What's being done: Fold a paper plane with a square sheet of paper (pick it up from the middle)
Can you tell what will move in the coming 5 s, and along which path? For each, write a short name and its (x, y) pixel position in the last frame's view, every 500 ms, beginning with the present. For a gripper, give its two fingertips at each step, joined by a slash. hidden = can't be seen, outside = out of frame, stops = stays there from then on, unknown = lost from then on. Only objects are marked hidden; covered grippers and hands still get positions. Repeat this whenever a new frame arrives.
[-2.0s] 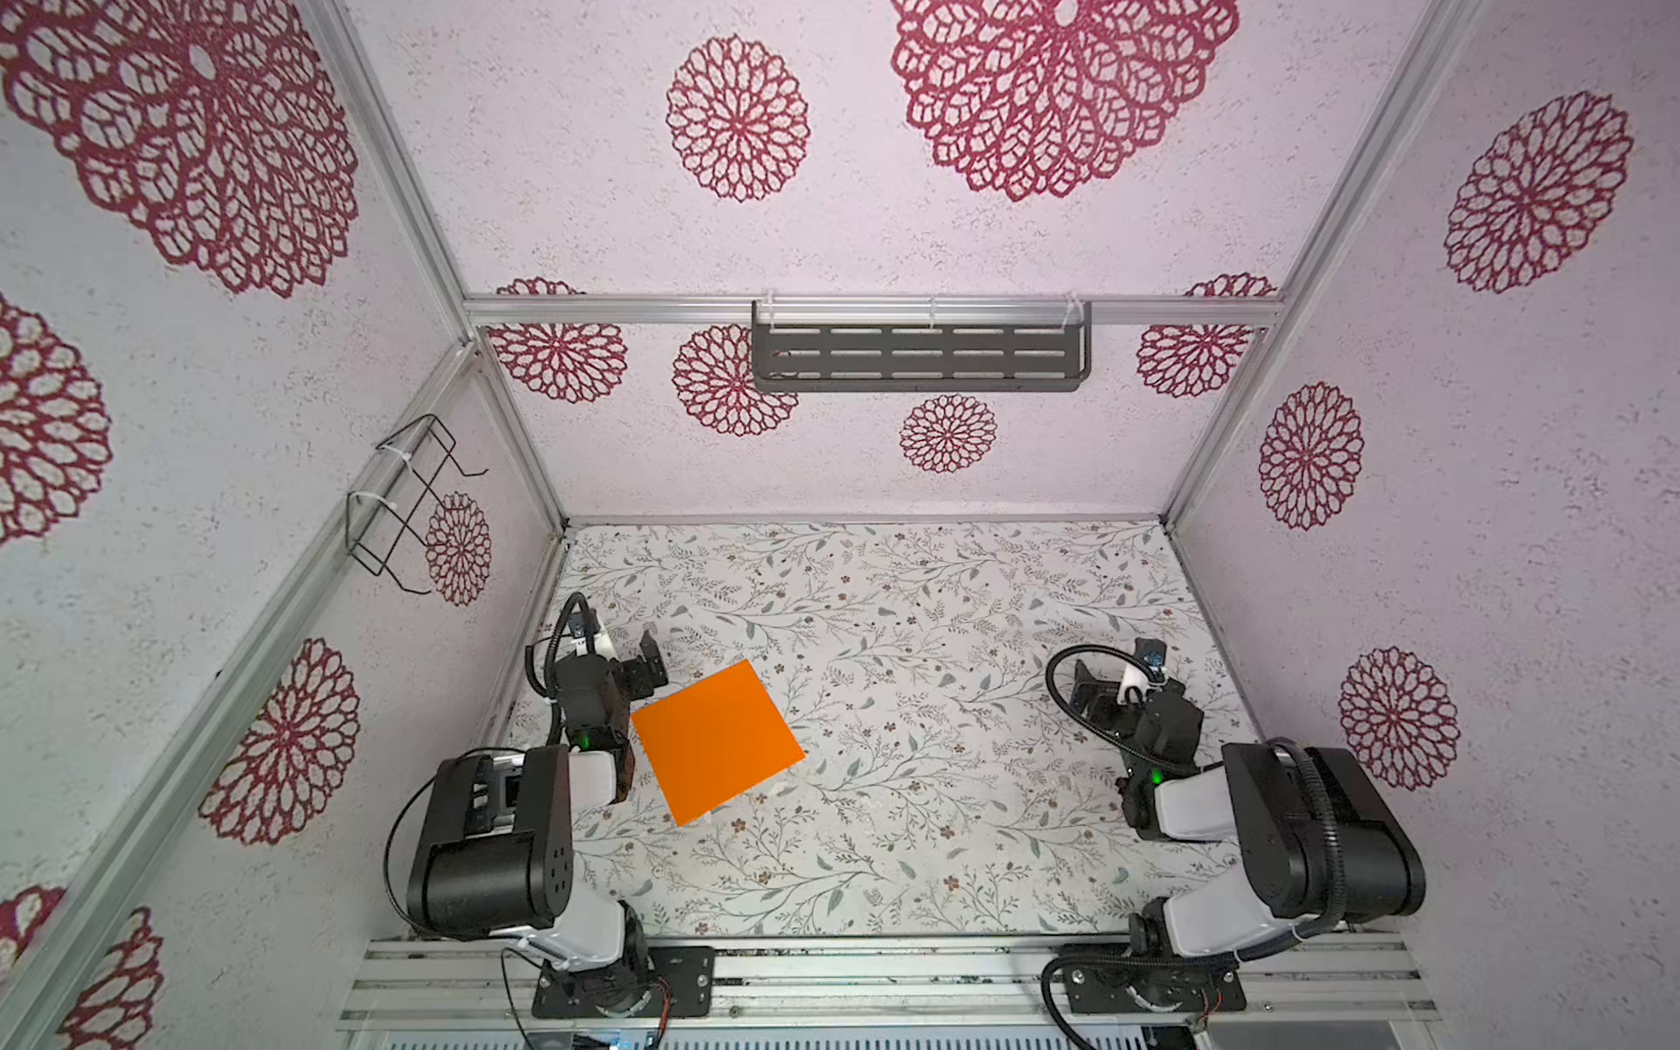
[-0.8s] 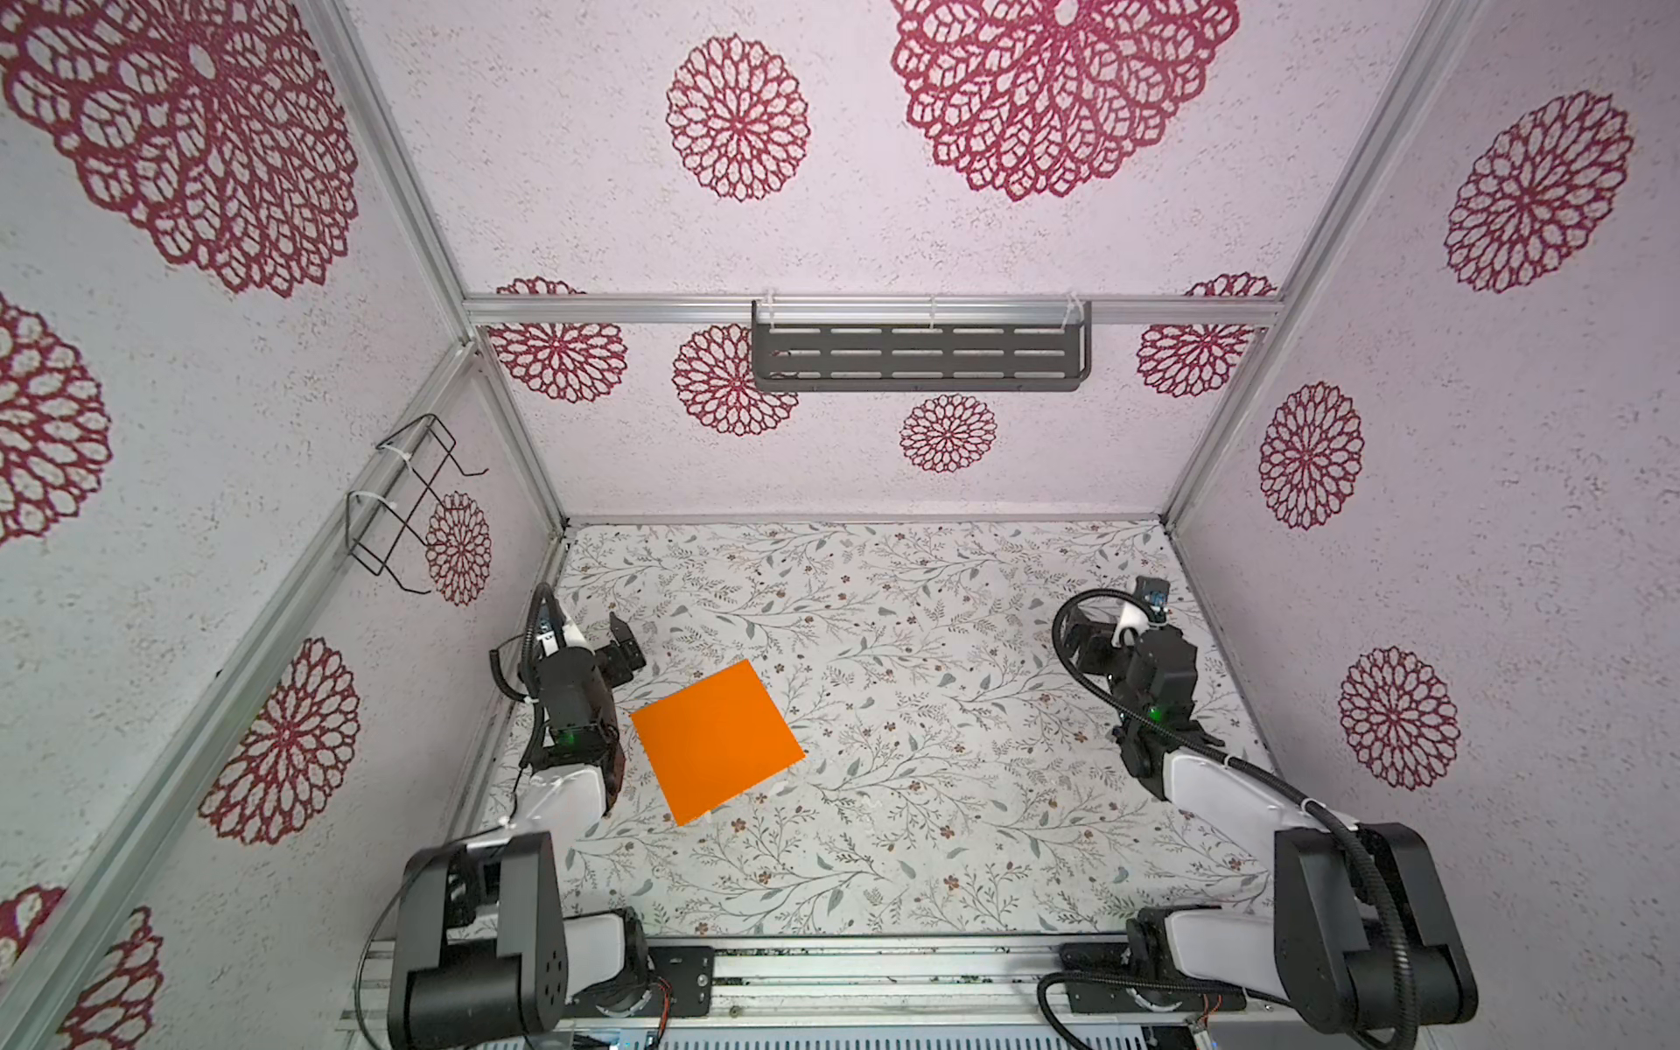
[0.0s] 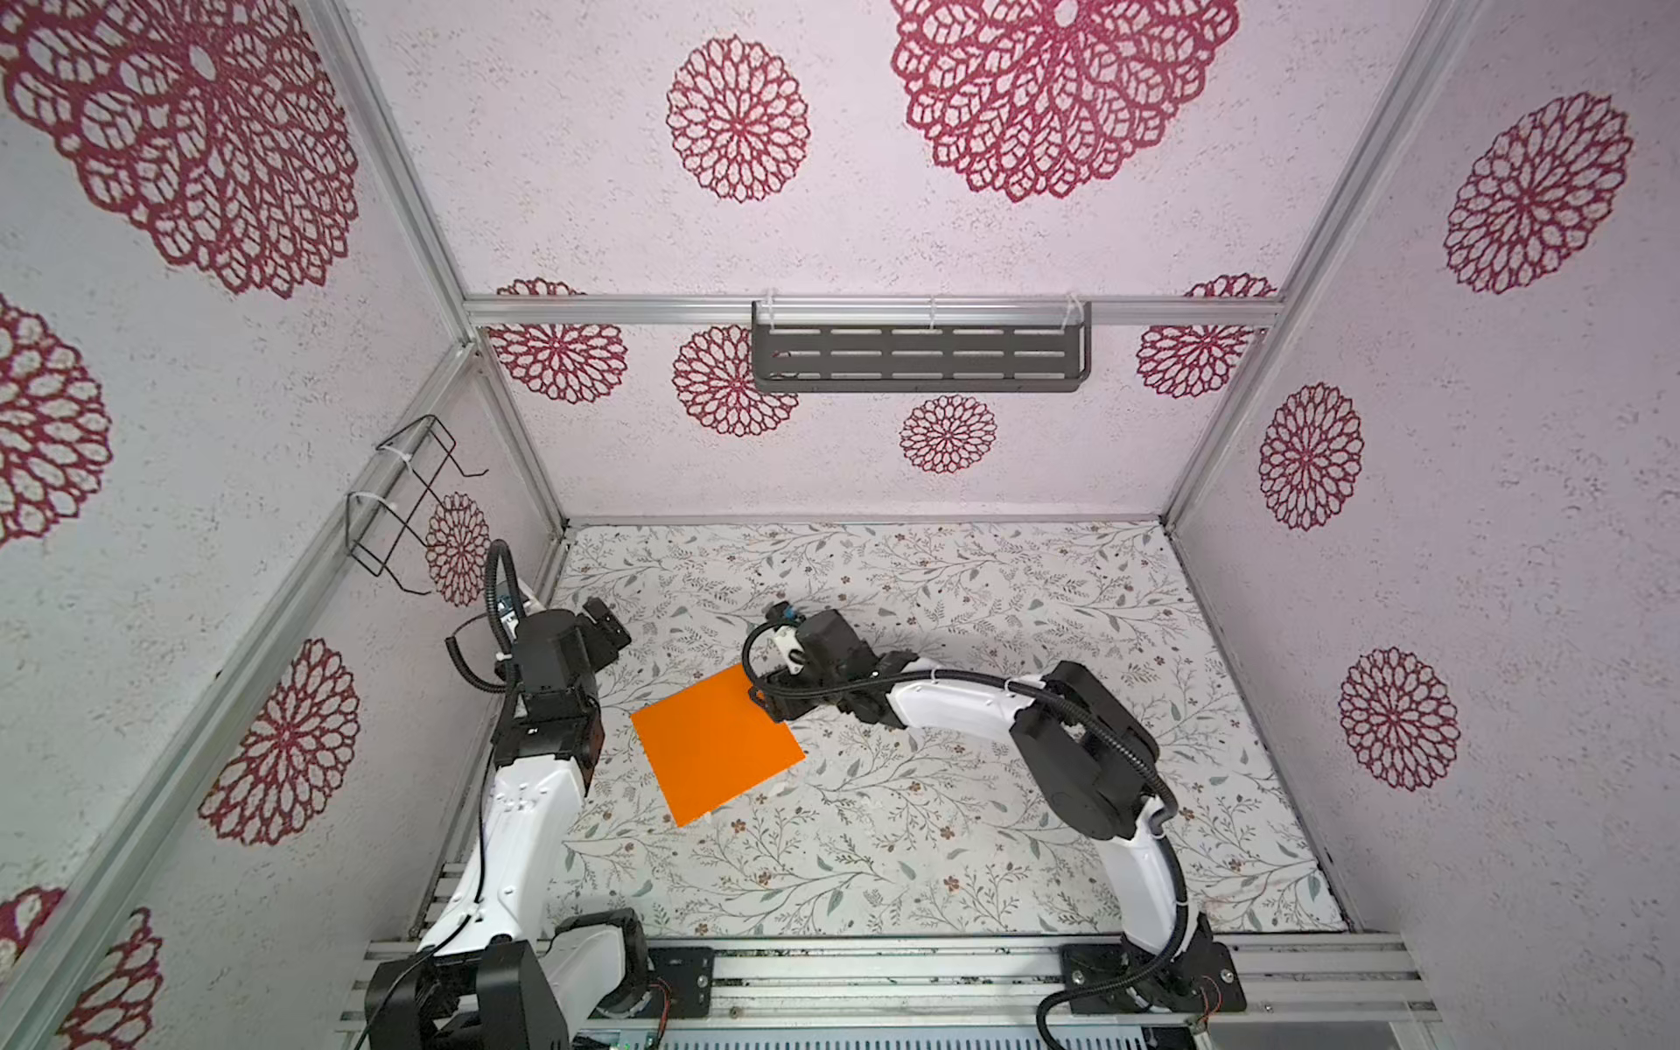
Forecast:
orange square paper sheet: (717, 740) (717, 740) (816, 721) (859, 712) (861, 711) (860, 711) (857, 708) (851, 704) (859, 695) (870, 679) (873, 683)
robot's left gripper: (531, 643)/(593, 603) (537, 651)/(597, 611) (571, 634)/(630, 597) (750, 659)/(807, 639) (822, 706)/(872, 689) (825, 715)/(876, 698) (825, 715)/(876, 695) (829, 713)/(869, 696) (843, 712)/(860, 705) (859, 679)/(874, 670) (863, 679)/(877, 670)
robot's right gripper: (753, 691)/(786, 673) (731, 712)/(757, 697) (823, 706)/(852, 697) (882, 690)/(912, 691) (895, 692)/(917, 697) (897, 702)/(917, 708) (887, 696)/(904, 703) (872, 698)/(886, 705) (893, 695)/(910, 704) (896, 672)/(913, 688) (891, 674)/(900, 687)

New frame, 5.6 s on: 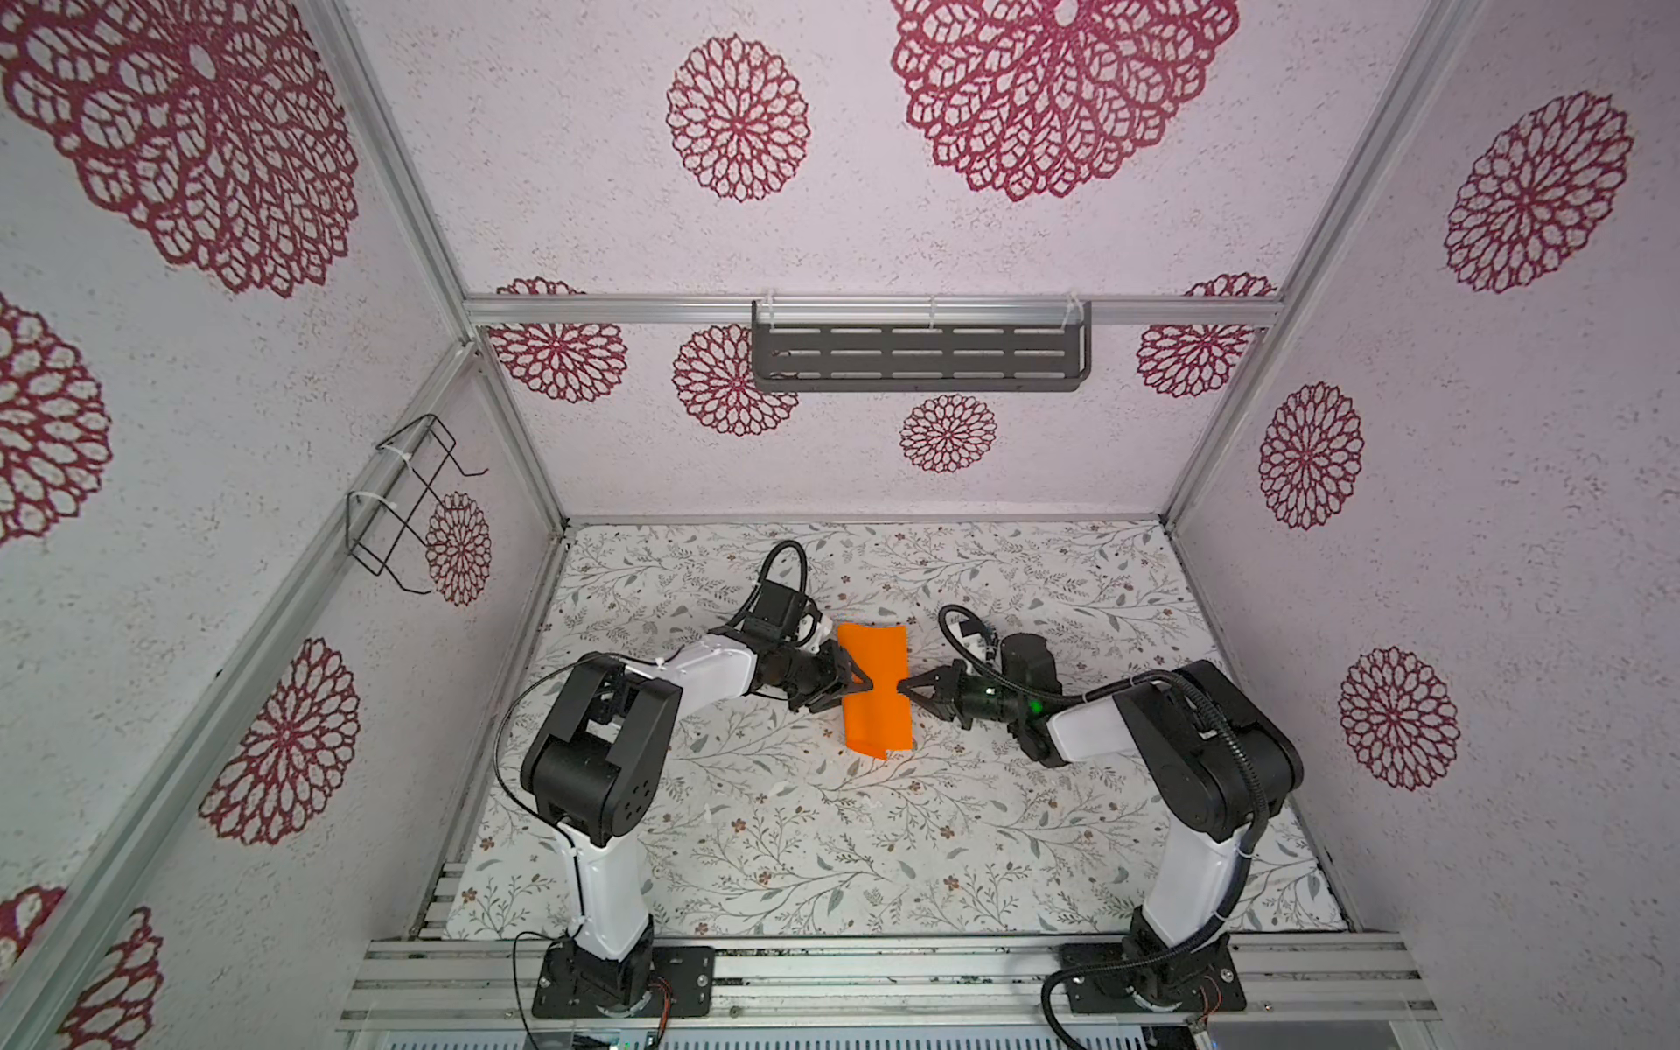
orange square paper sheet: (877, 688) (866, 696) (858, 706) stops
robot's left gripper: (854, 696)/(871, 685) (823, 712)/(863, 688) (802, 712)/(852, 688) (822, 719)/(862, 706) (829, 717)/(855, 710) stops
robot's right gripper: (900, 685)/(900, 686) (888, 684)/(889, 685) (877, 692)/(878, 693) (880, 711)/(881, 712) (878, 714)/(882, 718) (890, 704)/(900, 714) (913, 695)/(928, 705) (934, 685)/(968, 700) (929, 693)/(963, 707) (884, 696)/(900, 701) (868, 709)/(876, 712)

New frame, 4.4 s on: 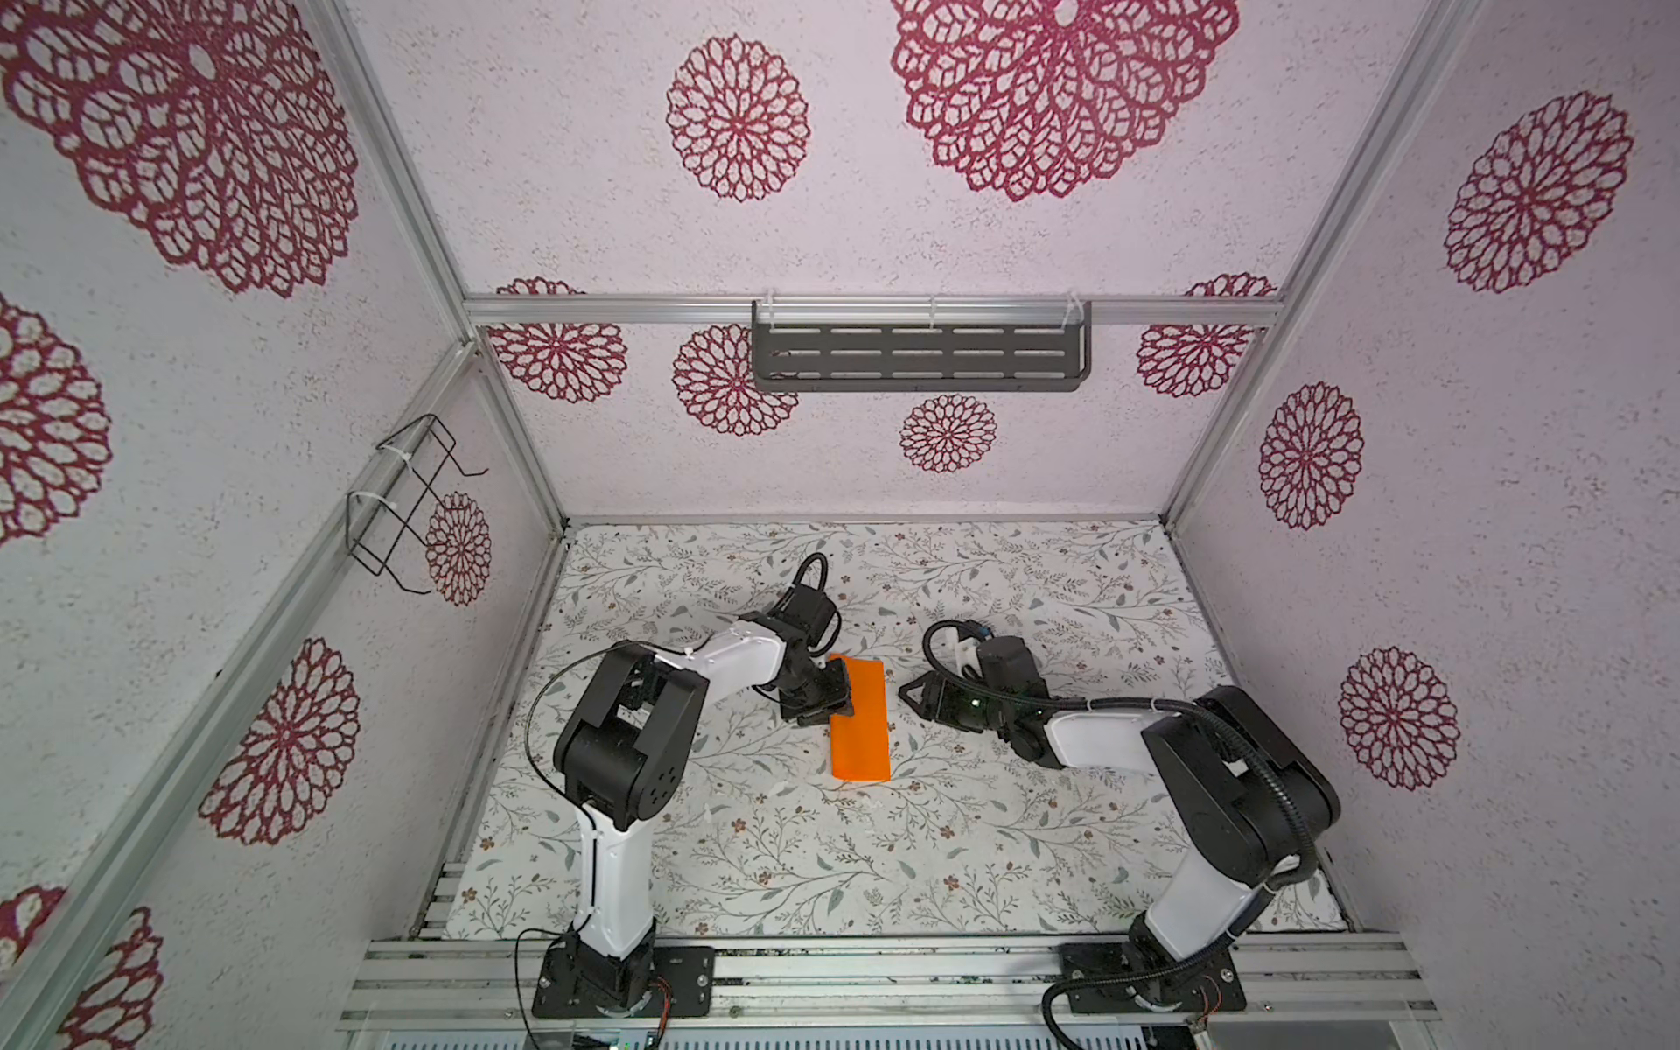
robot's left gripper: (829, 725)/(849, 718) (829, 726)/(850, 719) (830, 723)/(851, 715) (830, 682)/(850, 672) (856, 706)/(859, 704) (839, 724)/(841, 723) (821, 724)/(823, 723) (835, 726)/(836, 726) (824, 742)/(825, 741) (838, 725)/(839, 725) (829, 740)/(830, 740)
robot's right gripper: (900, 693)/(920, 700) (868, 704)/(875, 707) stops

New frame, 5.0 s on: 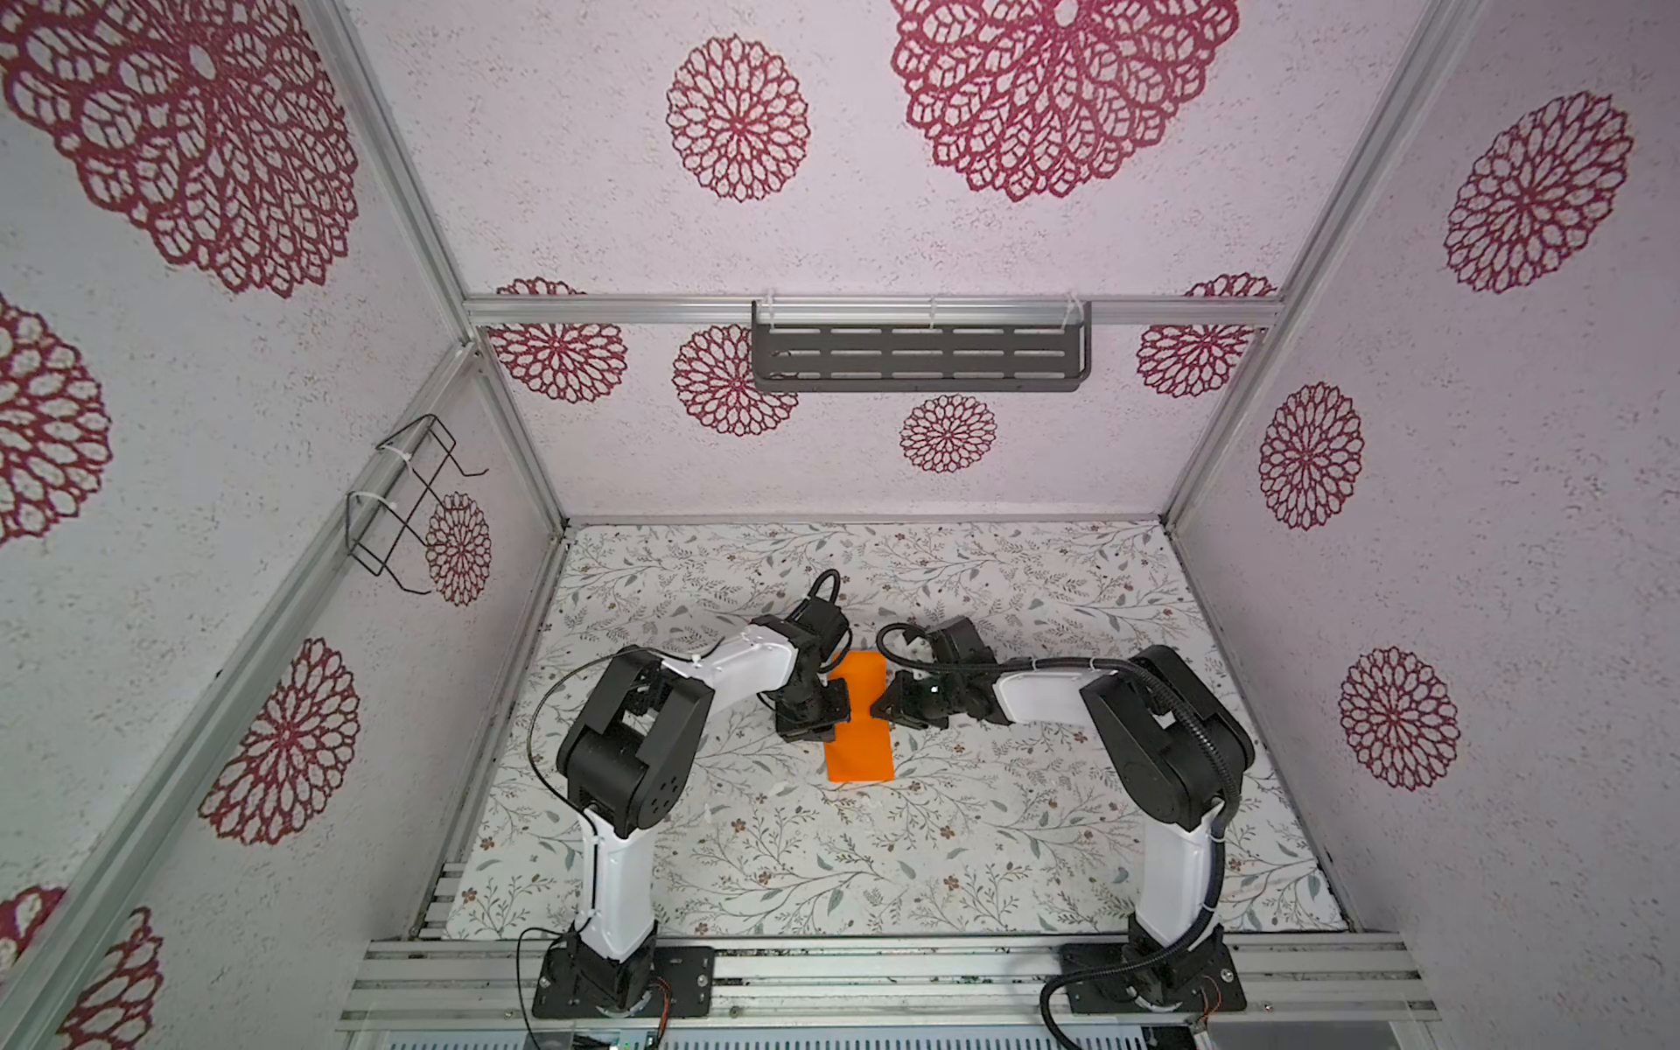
robot's left gripper: (829, 740)/(830, 740) (830, 728)/(831, 728) (833, 750)/(834, 750) (817, 761)/(818, 760) (837, 756)/(838, 755) (833, 766)/(834, 765) (833, 787)/(834, 787) (835, 725)/(836, 725) (834, 710)/(835, 710) stops

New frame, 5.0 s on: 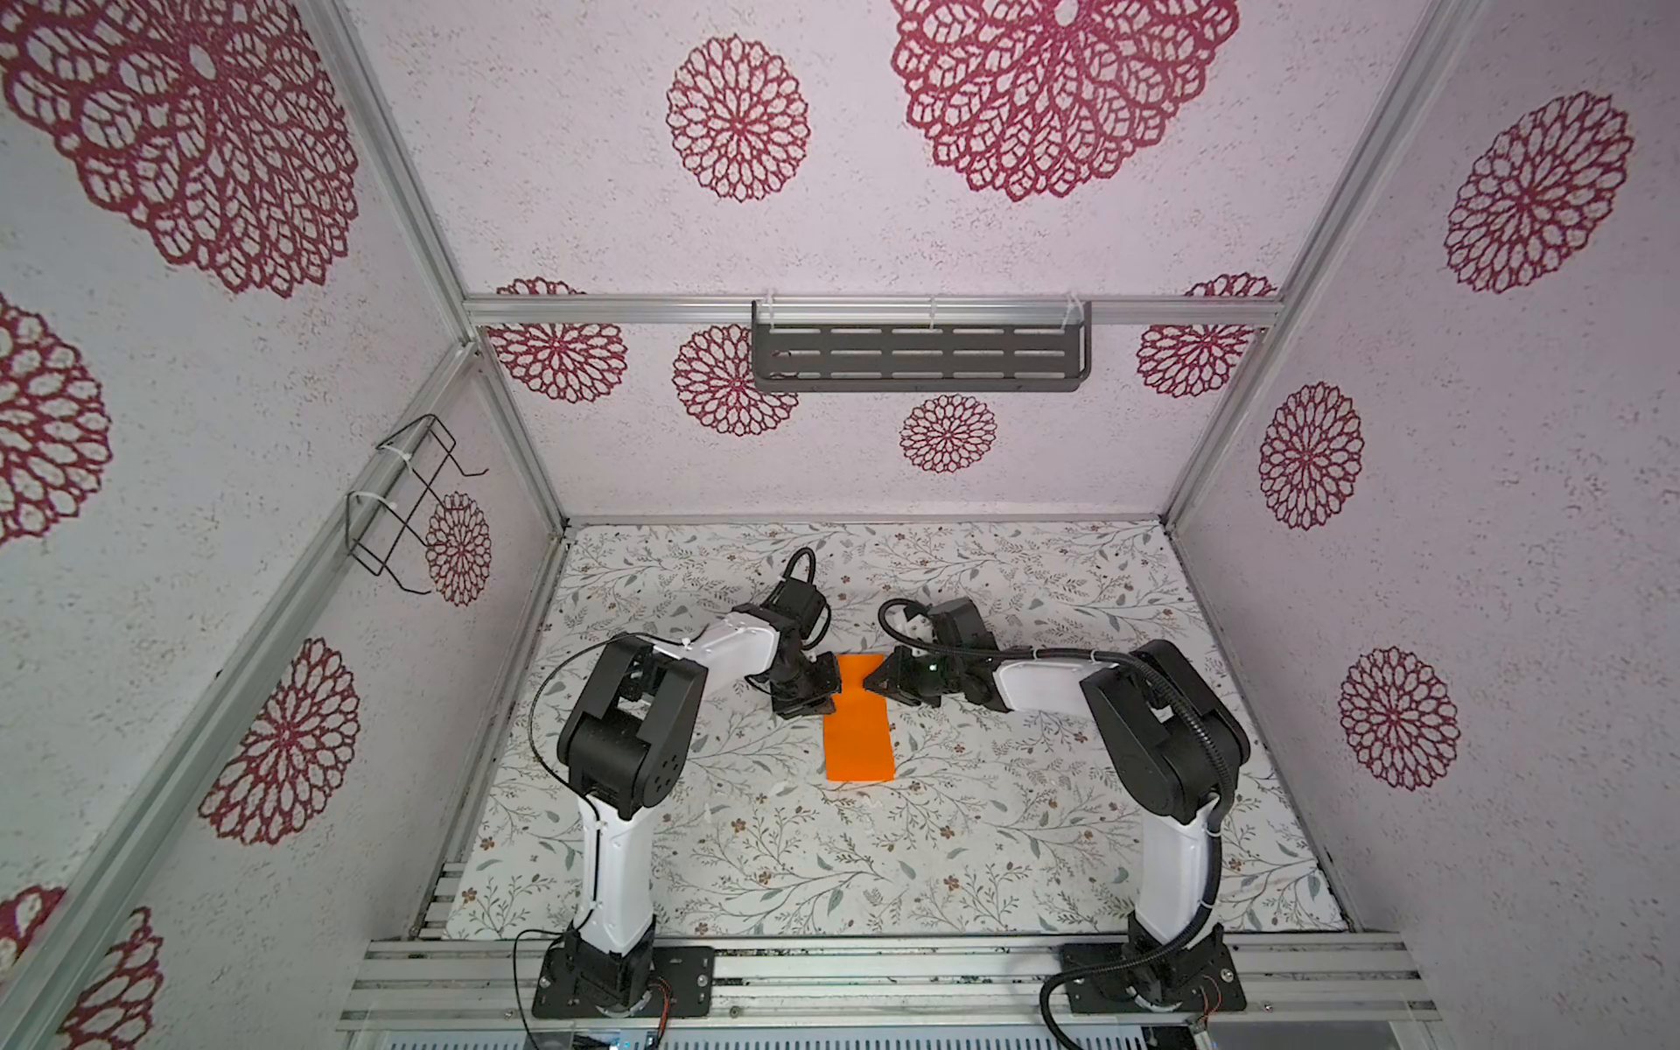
robot's left gripper: (832, 711)/(832, 711) (832, 711)/(833, 711) (836, 691)/(837, 690) (830, 687)/(830, 687) (834, 675)/(836, 675) (830, 673)/(832, 673) (811, 666)/(815, 664) (806, 660)/(812, 656) (773, 666)/(784, 657) (772, 672)/(784, 661) (821, 667)/(826, 663)
robot's right gripper: (865, 682)/(870, 684) (867, 684)/(873, 686) (869, 686)/(874, 688) (869, 686)/(874, 688) (869, 686)/(874, 688) (869, 686)/(874, 688) (868, 685)/(874, 687) (867, 680)/(875, 679) (826, 703)/(836, 701) (831, 729)/(840, 726) (850, 739)/(859, 736)

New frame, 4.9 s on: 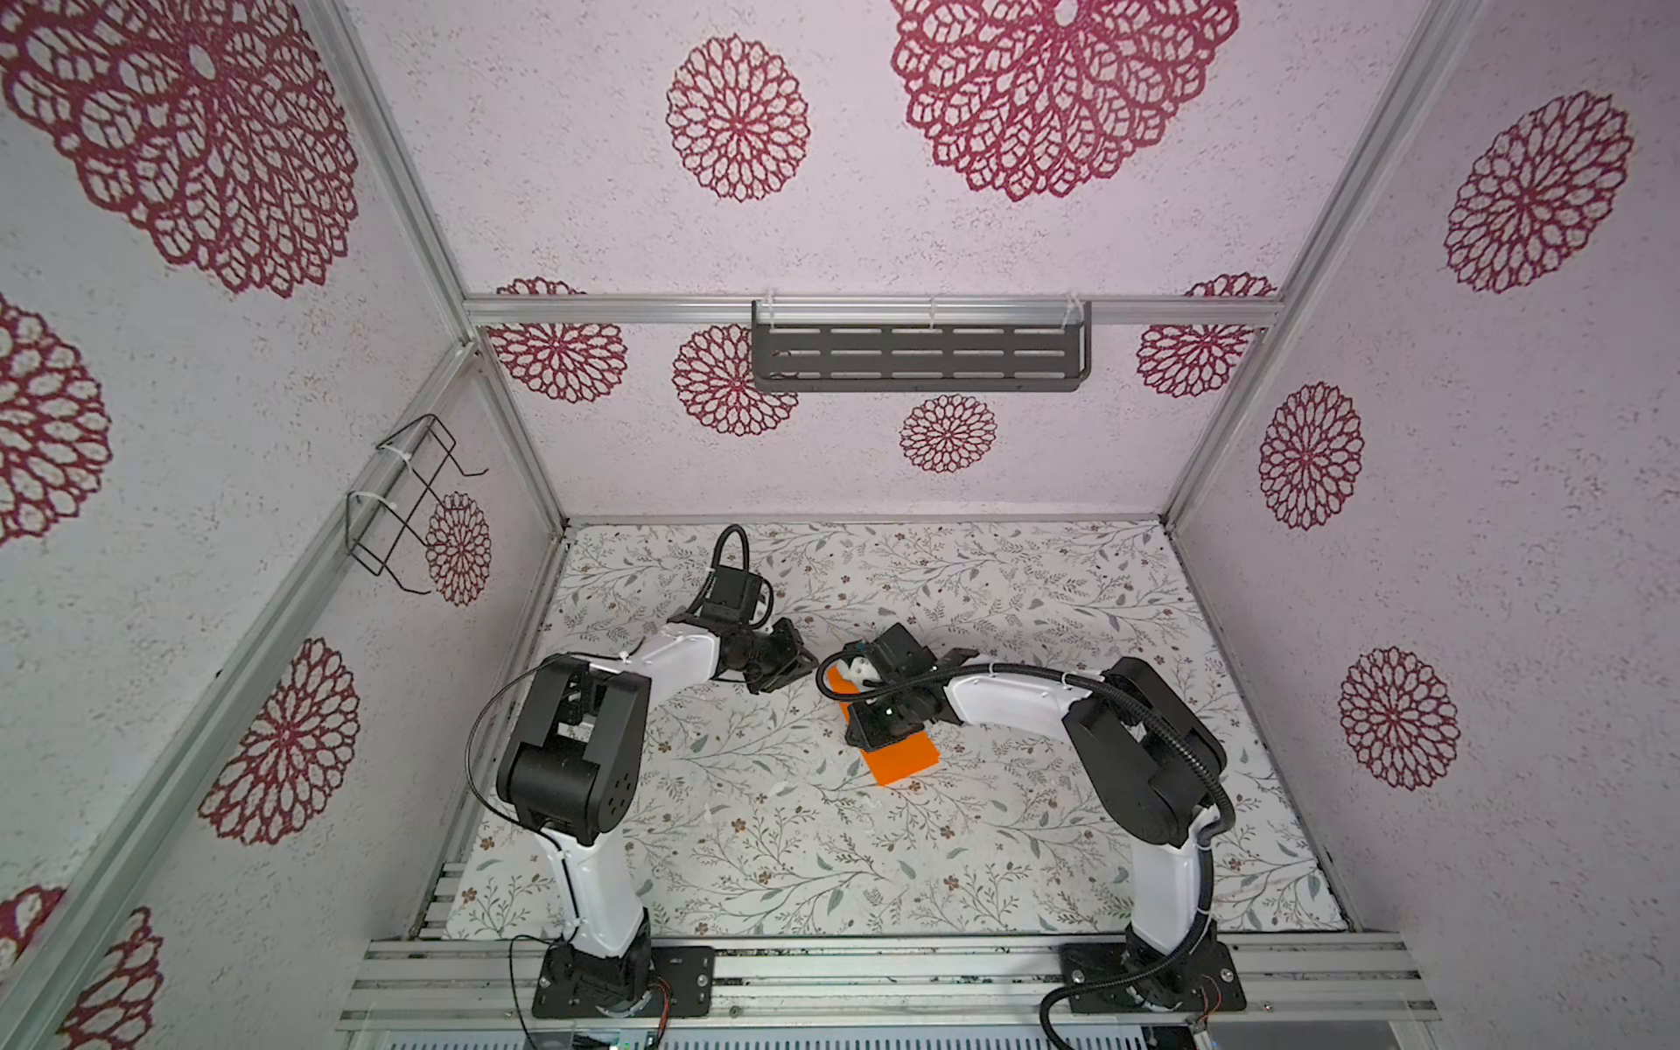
robot's left gripper: (811, 668)/(817, 663) (842, 673)/(845, 671) (845, 680)/(847, 678) (840, 688)/(841, 687) (837, 690)/(837, 689) (836, 690)/(837, 690) (836, 690)/(836, 690) (837, 691)/(839, 691) (843, 695)/(846, 694) (843, 706)/(848, 704) (838, 708)/(840, 708)
robot's right gripper: (848, 739)/(857, 736) (856, 728)/(864, 726) (858, 735)/(866, 733) (858, 735)/(866, 733) (858, 738)/(866, 735) (868, 759)/(873, 758) (881, 786)/(884, 785) (882, 737)/(886, 736) (884, 751)/(889, 751) stops

